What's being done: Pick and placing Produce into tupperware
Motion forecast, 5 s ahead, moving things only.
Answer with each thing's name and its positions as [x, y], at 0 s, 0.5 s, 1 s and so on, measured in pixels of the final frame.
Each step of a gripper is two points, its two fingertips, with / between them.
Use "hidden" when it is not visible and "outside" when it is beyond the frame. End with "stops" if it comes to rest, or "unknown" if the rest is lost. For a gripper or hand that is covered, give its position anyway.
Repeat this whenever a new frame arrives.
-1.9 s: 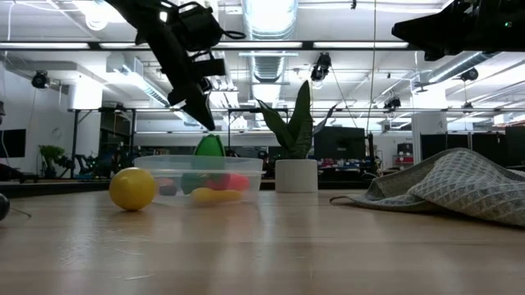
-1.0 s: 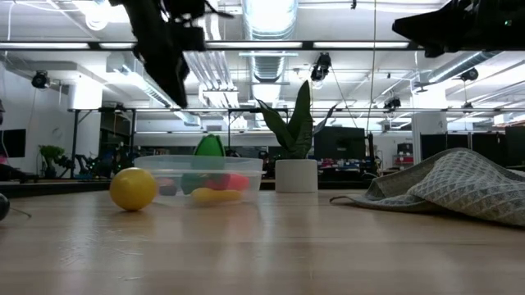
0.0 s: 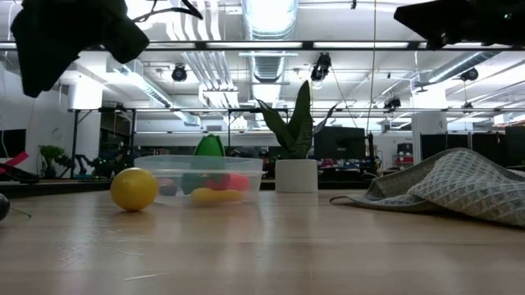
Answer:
robot's left gripper: [41, 102]/[50, 94] [56, 109]/[86, 102] [36, 143]/[83, 135] outside/[39, 157] outside/[24, 195] outside/[23, 231] outside/[8, 235] outside outside outside/[12, 171] [106, 138]/[116, 137]
robot's right gripper: [395, 13]/[394, 15] [396, 15]/[394, 17] [395, 27]/[393, 29] [397, 21]/[395, 23] stops

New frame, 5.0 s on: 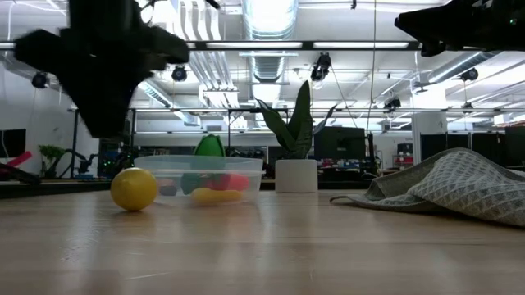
robot's left gripper: [106, 138]/[116, 137] [160, 144]/[168, 143] [169, 147]/[177, 147] [167, 147]/[183, 147] [166, 125]/[186, 119] [135, 134]/[161, 128] [120, 136]/[149, 128] [123, 135]/[149, 126] [111, 143]/[146, 129] [131, 154]/[187, 139] [115, 182]/[177, 173]

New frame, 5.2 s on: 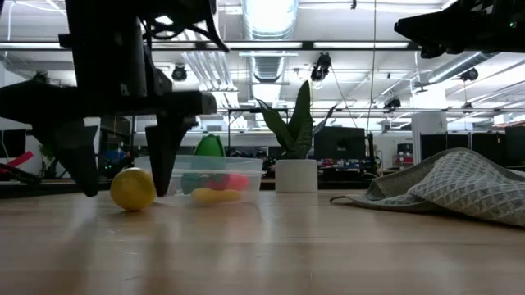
yellow lemon: [133, 189] [133, 189] [133, 189] [133, 189] [137, 169] [144, 134] [151, 110] [157, 125] [163, 140] [168, 159] [173, 179]
robot's left gripper: [109, 195]/[171, 189] [115, 201]/[176, 196] [110, 206]/[170, 202] [128, 208]/[167, 205] [131, 205]/[165, 203] [154, 153]/[186, 145] [153, 125]/[177, 127] [161, 142]/[182, 146] [162, 156]/[184, 160] [164, 157]/[188, 160] [159, 147]/[188, 152]

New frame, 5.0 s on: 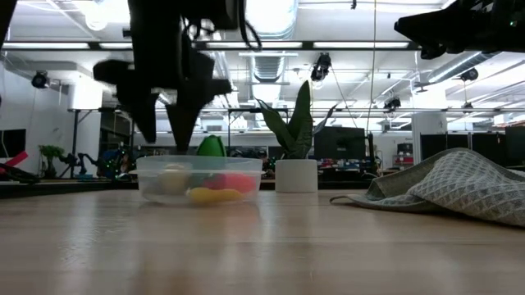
robot's left gripper: [159, 147]/[188, 152] [149, 79]/[170, 80] [176, 89]/[189, 84] [163, 141]/[150, 142] [178, 160]/[163, 166] [183, 165]/[172, 169] [182, 170]/[168, 175] [182, 180]/[167, 188] [178, 187]/[162, 194] [178, 192]/[162, 198] [175, 194]/[165, 198]
robot's right gripper: [397, 25]/[395, 27] [397, 23]/[395, 25] [400, 2]/[398, 5] outside [398, 10]/[396, 12] stops

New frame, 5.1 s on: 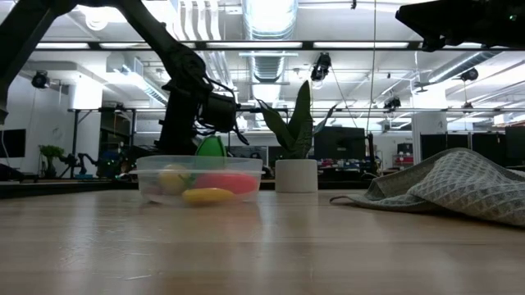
dark blue berry: hidden hidden hidden [181, 117] [183, 124] [181, 135] [183, 165] [179, 187] [175, 190] stops
robot's left gripper: [174, 194]/[166, 197] [180, 191]/[176, 192] [181, 173]/[178, 175] [187, 131]/[184, 132] [188, 121]/[185, 122] [188, 143]/[184, 144] [190, 140]/[184, 142] [233, 115]/[227, 116] outside outside outside
robot's right gripper: [398, 13]/[396, 15] [398, 13]/[396, 15] [398, 13]/[396, 15] [398, 12]/[396, 15] [398, 9]/[396, 11] [399, 8]/[397, 10] [399, 8]/[397, 10] [399, 7]/[397, 10] [400, 4]/[398, 6] outside/[398, 2] outside

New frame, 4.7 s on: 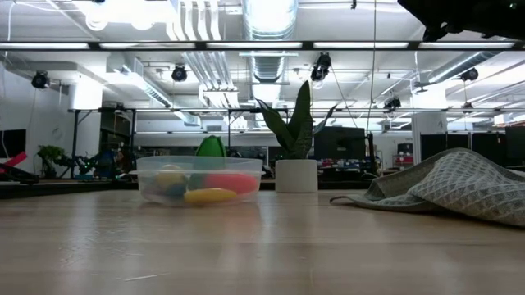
robot's left gripper: outside [109, 10]/[109, 10] [116, 35]/[116, 35] [130, 63]/[130, 63] [133, 81]/[133, 81] [134, 83]/[134, 83] [135, 86]/[135, 86] [135, 85]/[135, 85] [135, 86]/[135, 86] [128, 79]/[128, 79] [124, 76]/[124, 76]
robot's right gripper: outside outside outside outside [397, 3]/[395, 6] [404, 33]/[401, 35] [407, 46]/[406, 47] [414, 59]/[413, 60] [423, 57]/[421, 58] [418, 73]/[418, 74] [416, 76]/[416, 76]

